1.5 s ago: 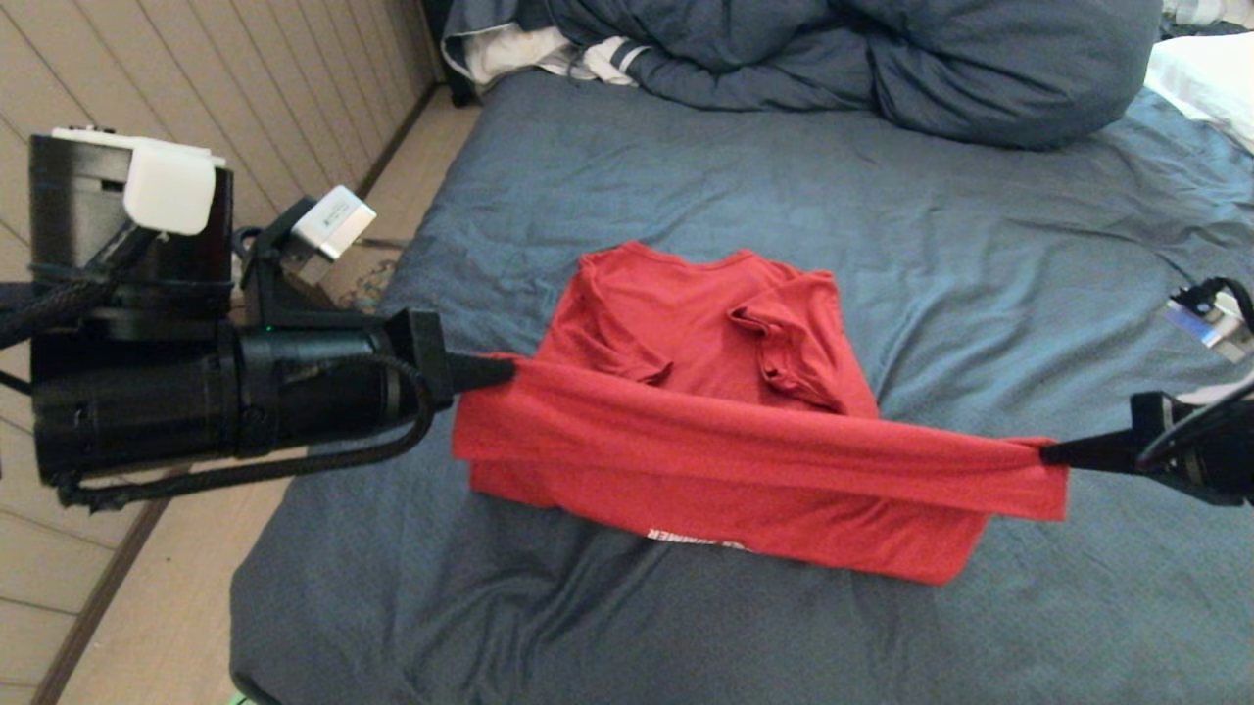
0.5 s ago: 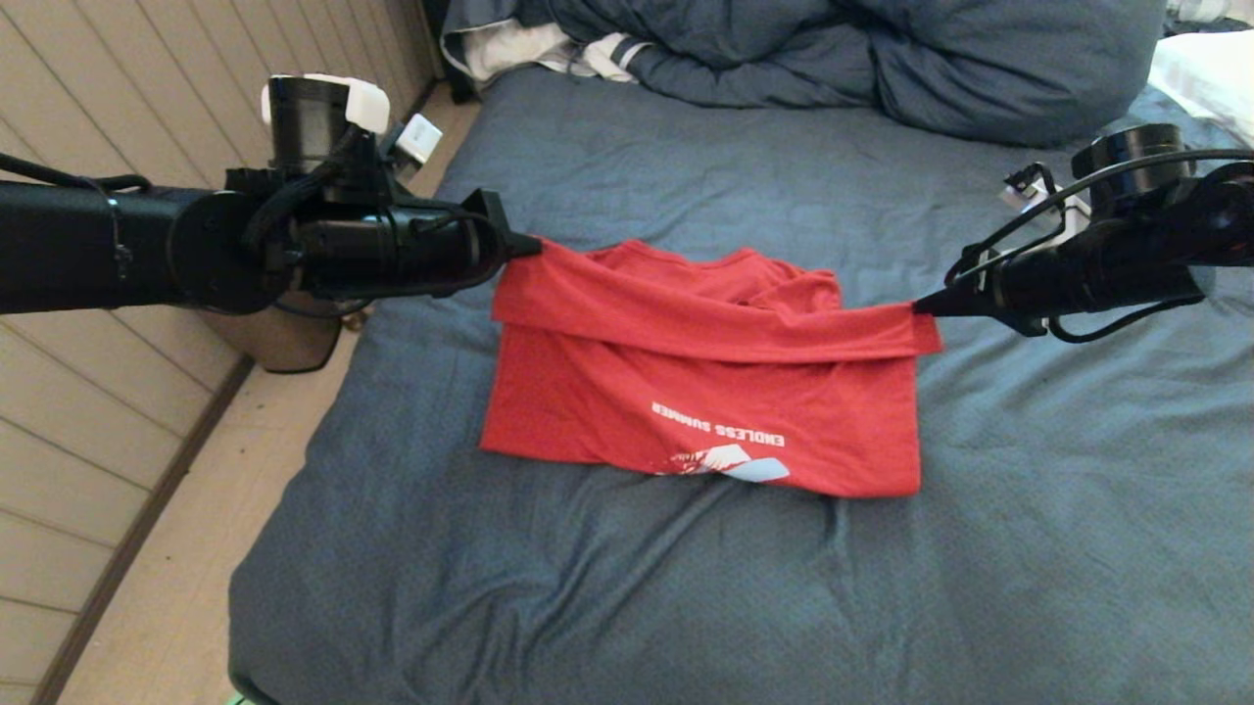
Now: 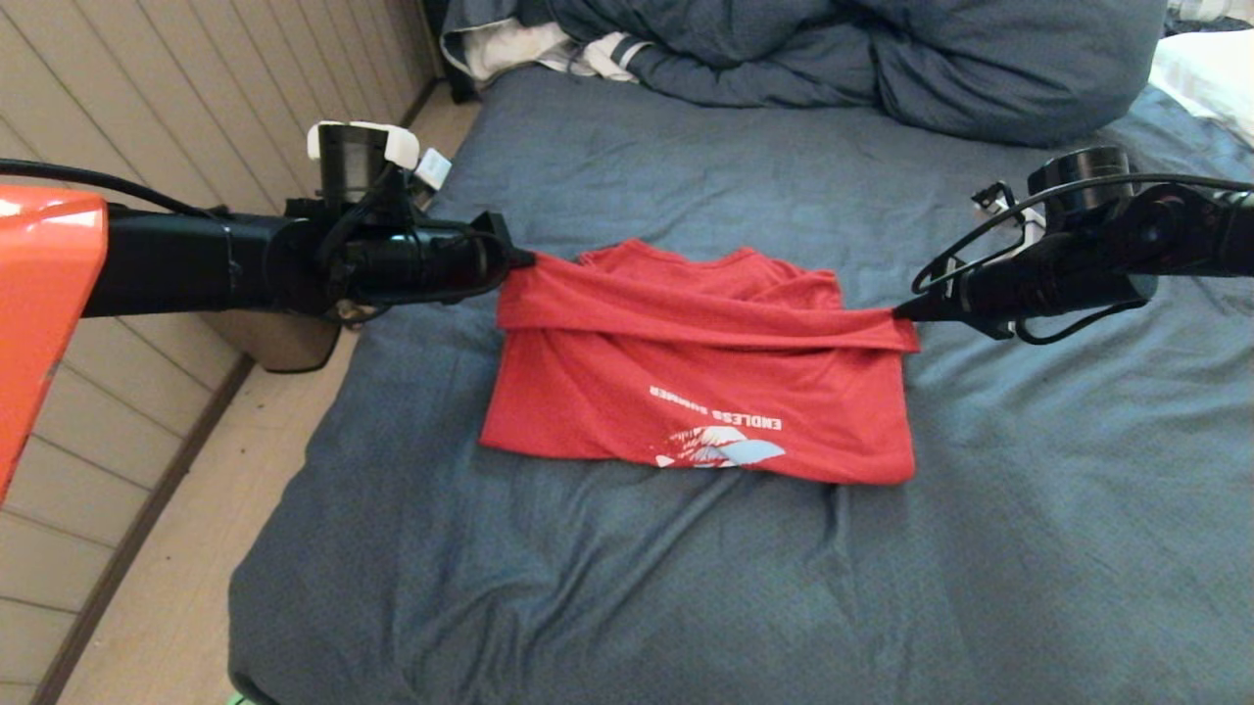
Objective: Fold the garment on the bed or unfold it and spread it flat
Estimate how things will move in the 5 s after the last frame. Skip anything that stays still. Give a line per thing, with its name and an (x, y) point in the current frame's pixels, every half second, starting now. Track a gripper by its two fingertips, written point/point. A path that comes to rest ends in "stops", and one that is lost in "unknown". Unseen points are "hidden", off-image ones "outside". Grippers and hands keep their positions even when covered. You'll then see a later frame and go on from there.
robot's left gripper: (532, 262)/(533, 262) (519, 251)/(520, 251) (515, 266)/(519, 263) (481, 254)/(516, 229) (446, 318)/(486, 294) (480, 387)/(481, 386) (502, 374)/(531, 365) (494, 391)/(544, 380) (464, 383)/(522, 368) (506, 405)/(546, 393) (527, 407)/(529, 407)
robot's right gripper: (895, 312)/(897, 313) (882, 268)/(884, 269) (858, 273)/(865, 276) (847, 260)/(886, 278) (881, 306)/(912, 323) (885, 404)/(887, 405) (872, 410)/(874, 411) (872, 417)/(875, 418) (872, 426)/(874, 427) (872, 428)/(874, 429) (860, 427)/(862, 428)

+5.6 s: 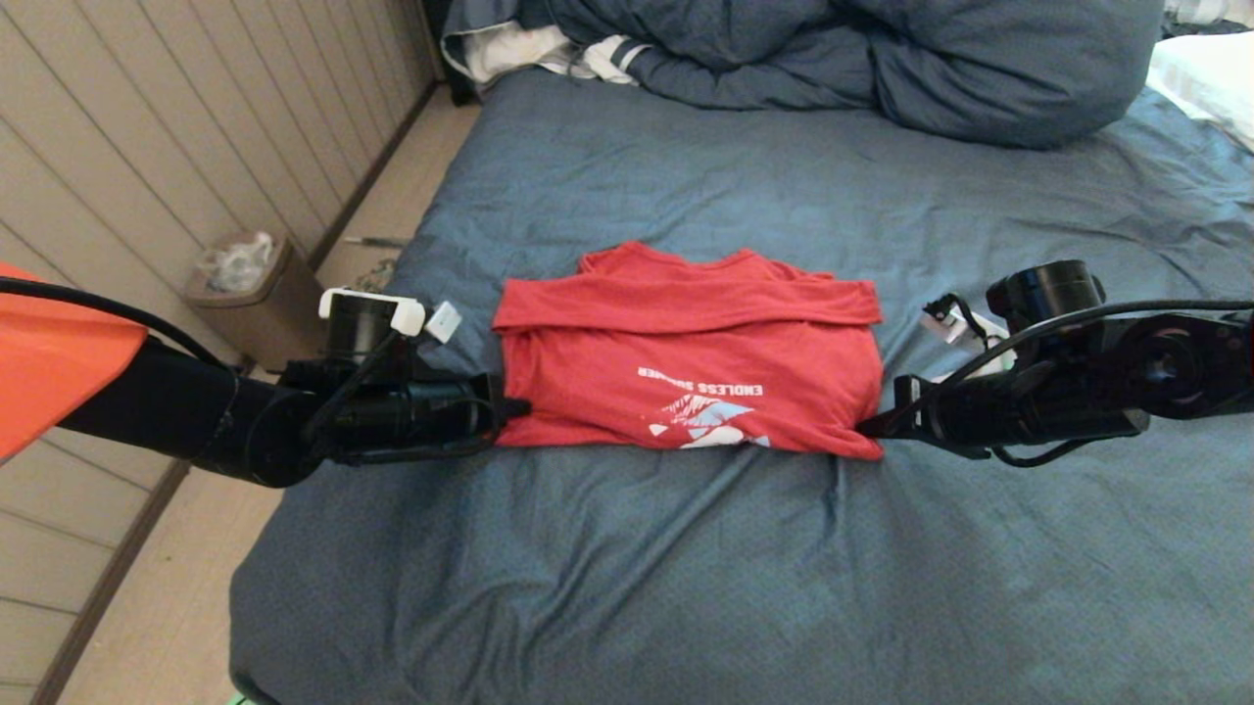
red t-shirt: (690, 358) (692, 358) (692, 358) (692, 358) (692, 358) (692, 358) (691, 359) (690, 361) (690, 362) (695, 390) (701, 423)
robot's left gripper: (528, 414)/(529, 414) (539, 421)/(540, 420) (539, 422)/(541, 422) (538, 419)/(540, 419) (538, 418)/(539, 417) (537, 415)/(539, 414) (537, 414)/(539, 414) (537, 412)/(538, 412) (533, 404)/(535, 404) (513, 407)/(514, 406) (498, 460)/(500, 459)
robot's right gripper: (858, 430)/(860, 431) (912, 418)/(914, 419) (916, 424)/(918, 425) (908, 430)/(910, 431) (879, 440)/(881, 441) (863, 429)/(905, 444) (812, 415)/(869, 438) (813, 428)/(824, 432) (830, 434)/(833, 436) (875, 445)/(879, 447) (909, 499)/(914, 500)

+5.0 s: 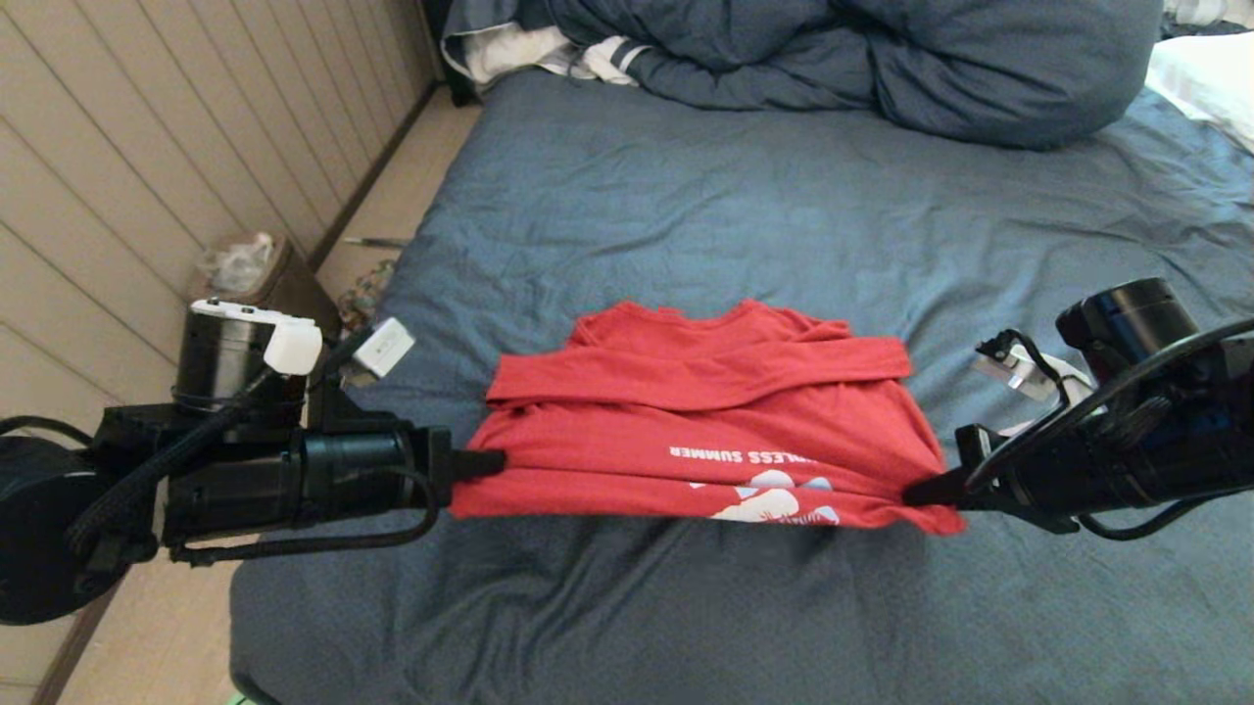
red t-shirt: (701, 423) (706, 441) (710, 460) (713, 472) (713, 472) (713, 472) (713, 472) (713, 471) (711, 466) stops
robot's left gripper: (498, 460)/(500, 459) (510, 510)/(512, 510) (474, 527)/(516, 530) (417, 444)/(455, 439) (534, 457)/(535, 457) (590, 484)/(592, 484) (585, 462)/(587, 462) (578, 413)/(580, 414) (568, 355)/(569, 355) (549, 302)/(550, 301) (546, 299)/(547, 299)
robot's right gripper: (909, 499)/(914, 500) (921, 542)/(935, 547) (905, 549)/(962, 564) (937, 462)/(975, 475) (928, 384)/(930, 385) (898, 386)/(900, 387) (902, 385)/(904, 386) (904, 381)/(906, 382) (913, 383)/(915, 383) (925, 383)/(927, 384) (906, 396)/(908, 397)

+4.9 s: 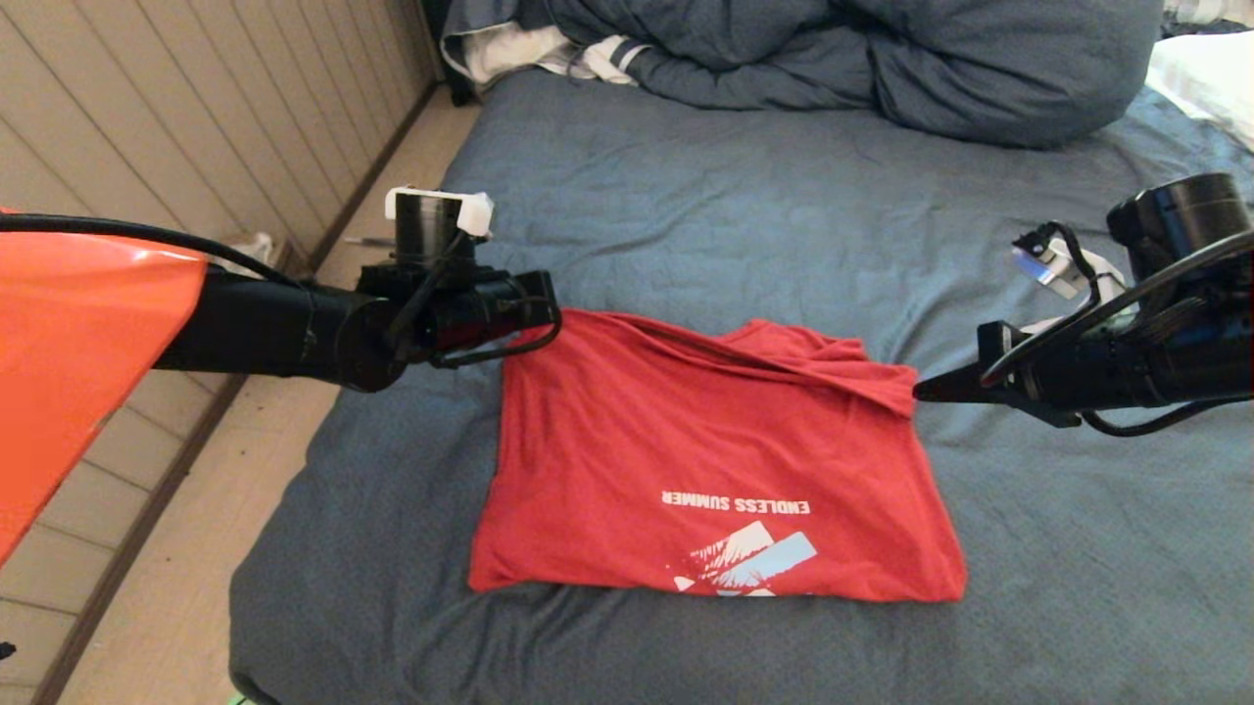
robot's left gripper: (548, 299)/(549, 299) (517, 299)/(518, 298) (497, 305)/(498, 305) (502, 297)/(504, 297) (505, 292)/(506, 292) (503, 289)/(504, 289) (484, 307)/(485, 306) (455, 374)/(456, 373) (470, 365)/(471, 365) (486, 377)/(487, 377) (485, 387)/(486, 387)
robot's right gripper: (912, 393)/(914, 394) (869, 430)/(871, 431) (825, 413)/(827, 413) (801, 371)/(803, 372) (796, 321)/(798, 322) (808, 314)/(810, 314) (876, 300)/(879, 301) (905, 383)/(931, 389) (893, 420)/(952, 430) (878, 438)/(947, 448) (846, 453)/(917, 459)

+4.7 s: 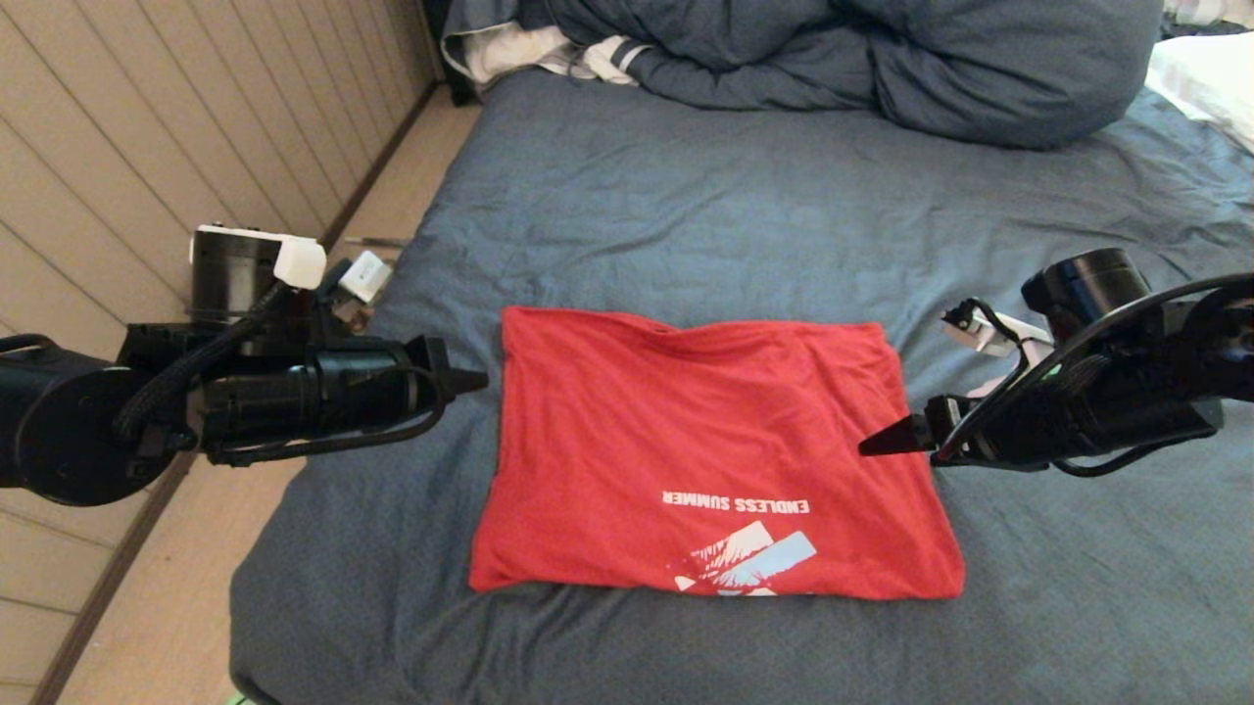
red t-shirt: (709, 456) (709, 456) (707, 456) (708, 456) (715, 452) (775, 457) (854, 465) (877, 469) (822, 469) (777, 470) (771, 470)
robot's right gripper: (861, 450)/(932, 457) (828, 467)/(899, 470) (820, 486)/(859, 486) (843, 473)/(849, 473) (877, 451)/(882, 451) (938, 451)/(945, 452) (1024, 456)/(1031, 458) (1057, 444)/(1064, 446) (902, 413)/(908, 413) (764, 434)/(770, 434) (713, 467)/(719, 465)

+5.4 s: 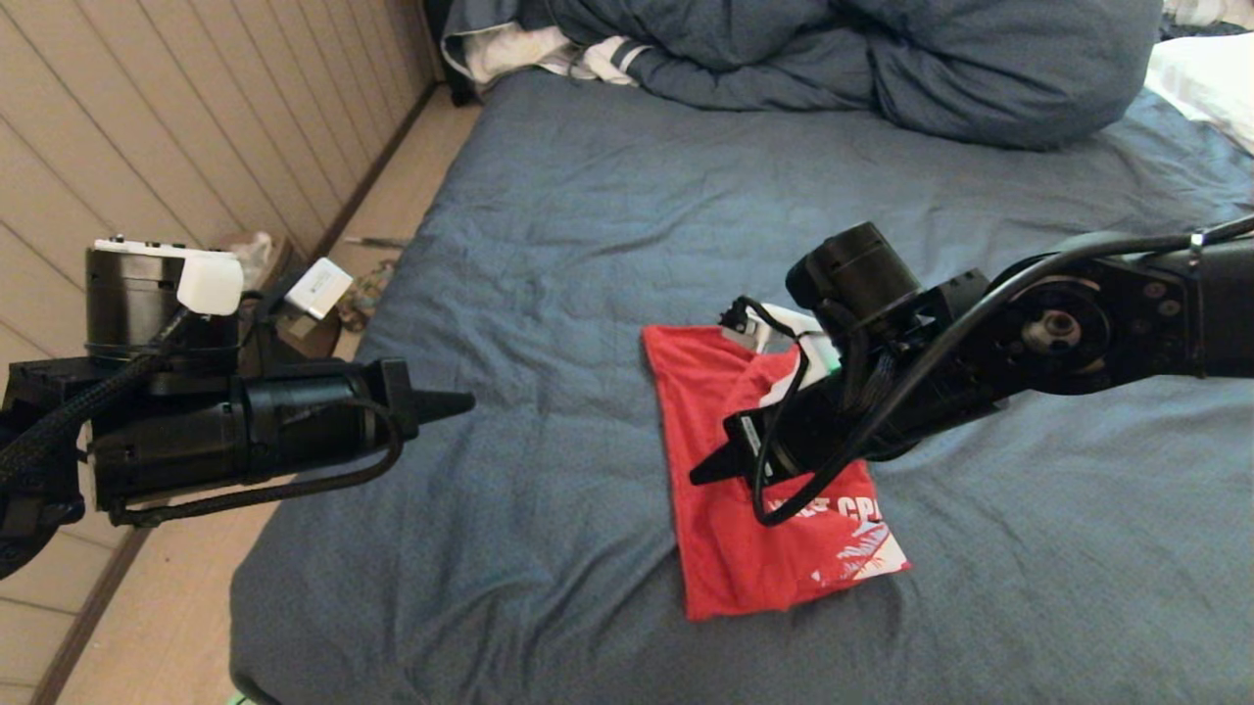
robot's left gripper: (471, 403)/(472, 403) (475, 407)/(476, 407) (476, 408)/(477, 408) (479, 411)/(480, 410) (488, 419)/(489, 419) (496, 428)/(497, 427) (501, 432)/(502, 432) (502, 434)/(503, 433) (556, 410)/(557, 409) (689, 494)/(691, 494) (775, 533)/(777, 533)
robot's right gripper: (689, 482)/(722, 471) (692, 459)/(754, 439) (818, 415)/(826, 414) (819, 444)/(821, 443) (799, 437)/(802, 436) (750, 399)/(753, 399) (700, 359)/(702, 359) (672, 349)/(674, 349) (731, 372)/(734, 372) (798, 418)/(801, 418) (787, 419)/(789, 419)

